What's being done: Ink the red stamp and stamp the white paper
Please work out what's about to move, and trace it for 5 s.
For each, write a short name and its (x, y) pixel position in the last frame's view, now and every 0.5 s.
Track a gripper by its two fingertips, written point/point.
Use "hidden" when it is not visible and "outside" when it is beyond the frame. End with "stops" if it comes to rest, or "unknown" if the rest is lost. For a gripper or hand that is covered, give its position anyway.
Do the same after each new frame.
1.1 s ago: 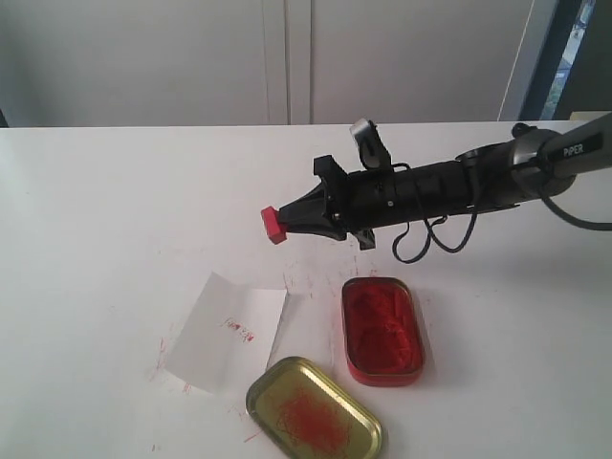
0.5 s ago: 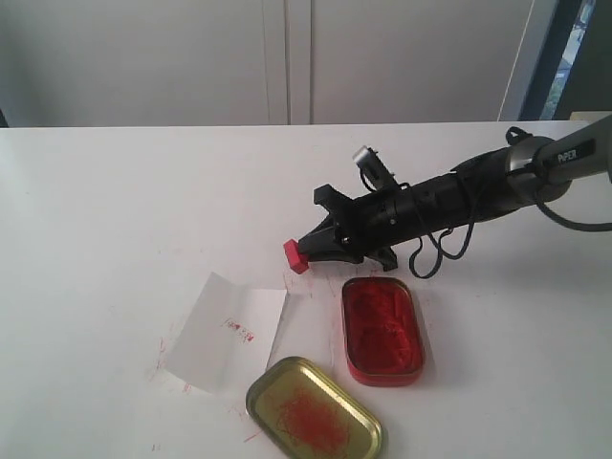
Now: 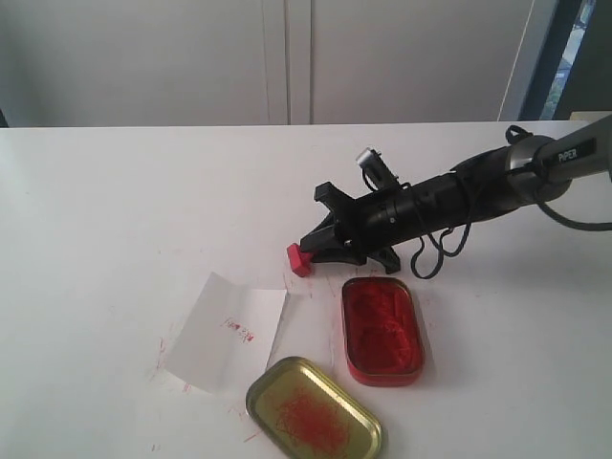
robot's right gripper: (291, 249)/(301, 258) (297, 249)/(308, 259) (321, 236)/(336, 252) (348, 237)/(348, 237) (401, 259)/(402, 259) (462, 270)/(462, 271) (514, 292)/(514, 292) (561, 301)/(561, 301) outside outside outside

